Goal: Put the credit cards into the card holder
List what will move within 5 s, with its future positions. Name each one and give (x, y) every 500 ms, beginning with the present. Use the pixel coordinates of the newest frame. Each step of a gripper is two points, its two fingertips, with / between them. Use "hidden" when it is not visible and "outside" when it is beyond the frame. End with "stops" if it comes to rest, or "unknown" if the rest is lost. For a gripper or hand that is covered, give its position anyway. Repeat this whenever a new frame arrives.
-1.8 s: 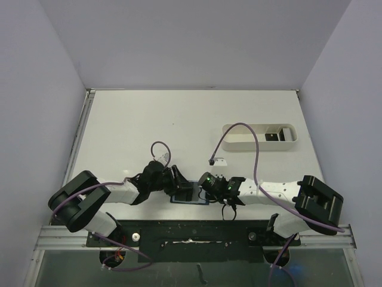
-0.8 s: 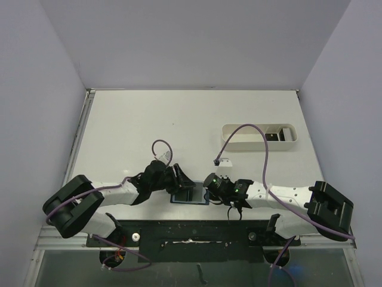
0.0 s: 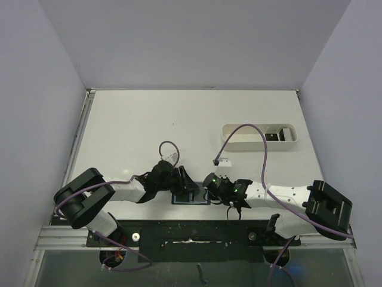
blue card holder: (191, 193) (191, 193) (190, 193) (190, 193) (193, 194) (198, 194) (203, 194) stops
black credit card: (182, 193) (182, 193) (182, 193) (181, 193) (185, 194) (191, 194) hidden hidden hidden hidden hidden
robot's left gripper: (194, 190)/(198, 188) (187, 188)/(198, 184) (173, 187)/(184, 184) (170, 188)/(181, 185) (173, 191)/(183, 187) (183, 189)/(190, 185) (197, 189)/(199, 187) (199, 187)/(200, 186) stops

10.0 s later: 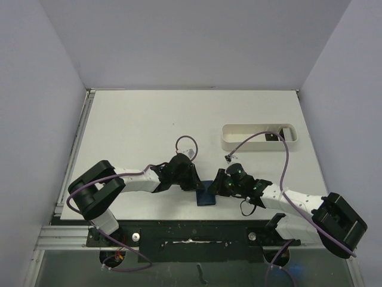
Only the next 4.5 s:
blue card holder: (205, 193) (205, 193) (205, 193) (205, 193) (202, 193) (199, 192) stops
robot's left gripper: (204, 188)/(204, 188) (204, 188)/(204, 188) (204, 188)/(204, 188) (204, 188)/(204, 188) (205, 187)/(205, 187) (186, 178)/(188, 177) (165, 170)/(173, 165) (153, 144)/(166, 142) (148, 146)/(160, 146) (150, 150)/(162, 150)
robot's right gripper: (209, 189)/(210, 190) (208, 189)/(209, 189) (208, 190)/(209, 190) (208, 190)/(209, 190) (206, 192)/(206, 192) (203, 190)/(203, 190) (202, 185)/(205, 184) (209, 150)/(231, 151) (232, 150)/(253, 155) (234, 152)/(254, 158)

